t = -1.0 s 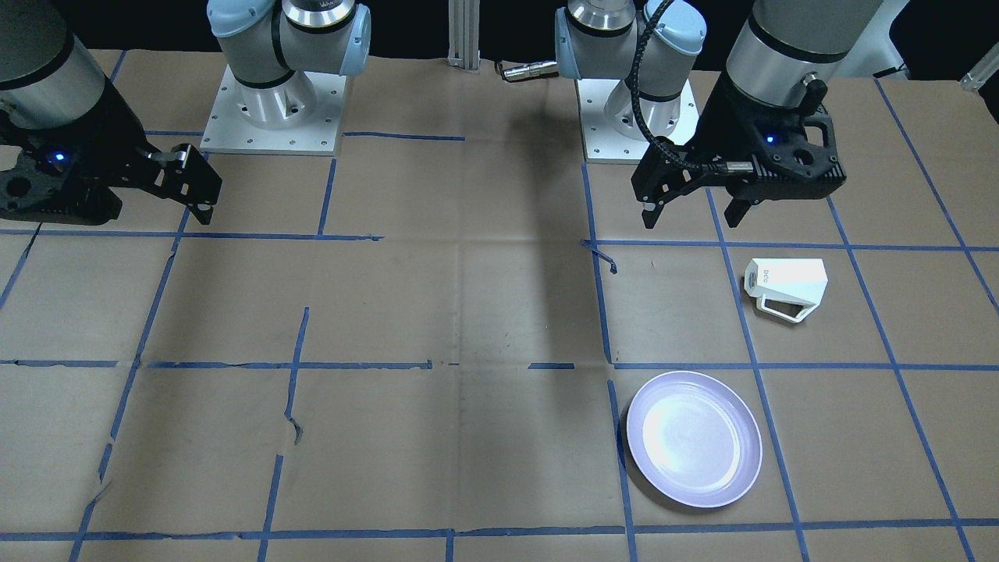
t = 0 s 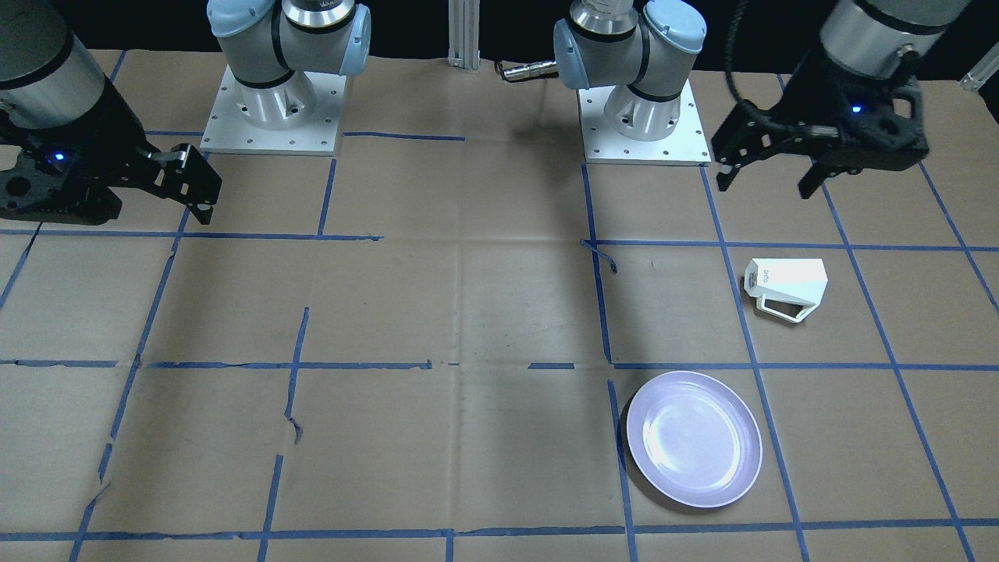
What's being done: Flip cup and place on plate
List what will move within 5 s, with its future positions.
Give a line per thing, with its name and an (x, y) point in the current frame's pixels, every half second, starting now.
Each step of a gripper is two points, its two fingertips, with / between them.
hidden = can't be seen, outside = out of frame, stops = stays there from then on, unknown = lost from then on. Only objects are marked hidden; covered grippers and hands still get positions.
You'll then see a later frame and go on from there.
white angular cup with handle: (785, 286) (785, 286) (785, 286) (785, 286) (785, 286) (785, 286) (785, 286) (802, 287) (801, 305) (766, 348) (732, 391)
robot's left gripper: (794, 194)/(719, 189) (916, 172)/(844, 153) (954, 185)/(894, 160) (917, 237)/(880, 214) (869, 273)/(846, 247) (834, 288)/(818, 259) (807, 284)/(797, 262) (807, 273)/(805, 270) (825, 280)/(824, 279) (770, 339)/(768, 337) (708, 378)/(705, 377)

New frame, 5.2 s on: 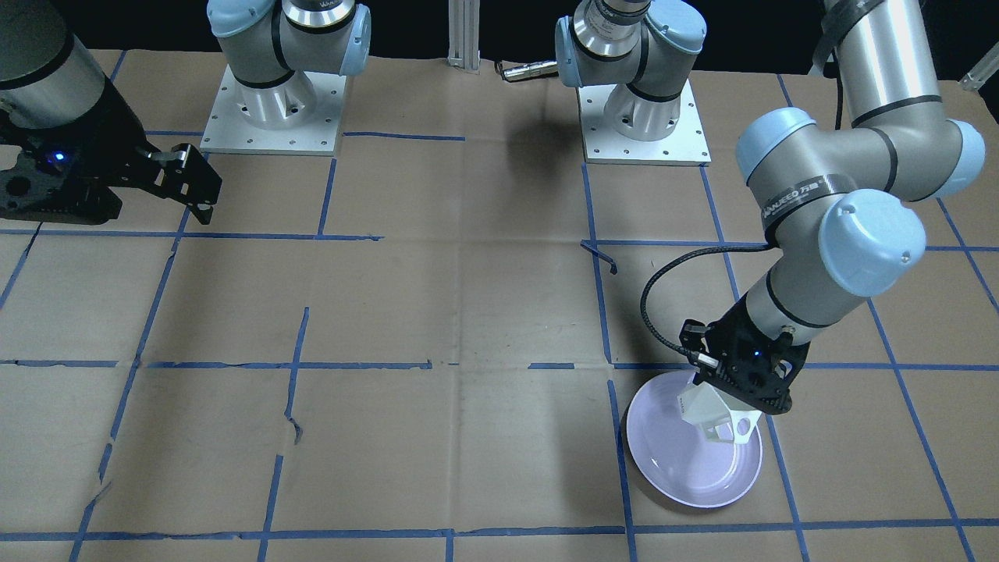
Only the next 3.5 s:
white angular cup with handle: (718, 407) (702, 407) (690, 406) stops
robot's left gripper: (699, 383)/(697, 382) (687, 390)/(685, 389) (687, 396)/(679, 391) (712, 409)/(660, 382) (722, 388)/(657, 367) (728, 311)/(654, 299) (718, 234)/(642, 225) (717, 226)/(641, 217)

